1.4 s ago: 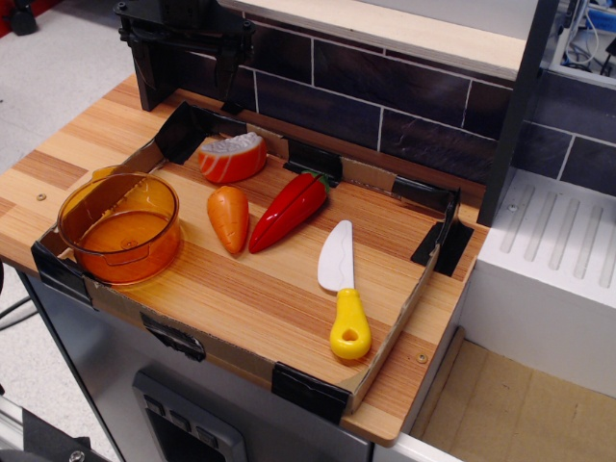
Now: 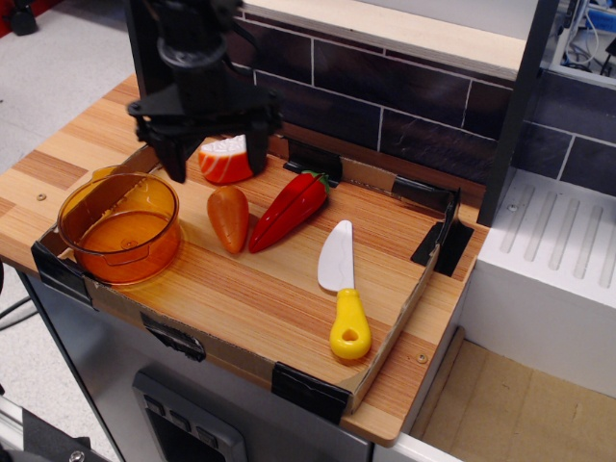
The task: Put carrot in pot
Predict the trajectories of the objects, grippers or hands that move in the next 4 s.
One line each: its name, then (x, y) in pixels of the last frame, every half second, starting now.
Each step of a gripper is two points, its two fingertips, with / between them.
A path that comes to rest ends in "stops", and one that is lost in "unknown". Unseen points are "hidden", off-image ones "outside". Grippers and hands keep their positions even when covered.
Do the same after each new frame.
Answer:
orange toy carrot: (228, 218) (228, 218) (228, 218) (228, 218) (229, 216) (229, 213) (230, 210) (216, 169) (152, 195)
black robot gripper: (179, 182)/(258, 174) (188, 186)/(265, 180) (190, 200)/(264, 191) (191, 213)/(264, 202) (195, 218)/(262, 206) (200, 221)/(259, 209) (205, 224)/(257, 212) (189, 185)/(247, 170) (118, 189)/(187, 176)

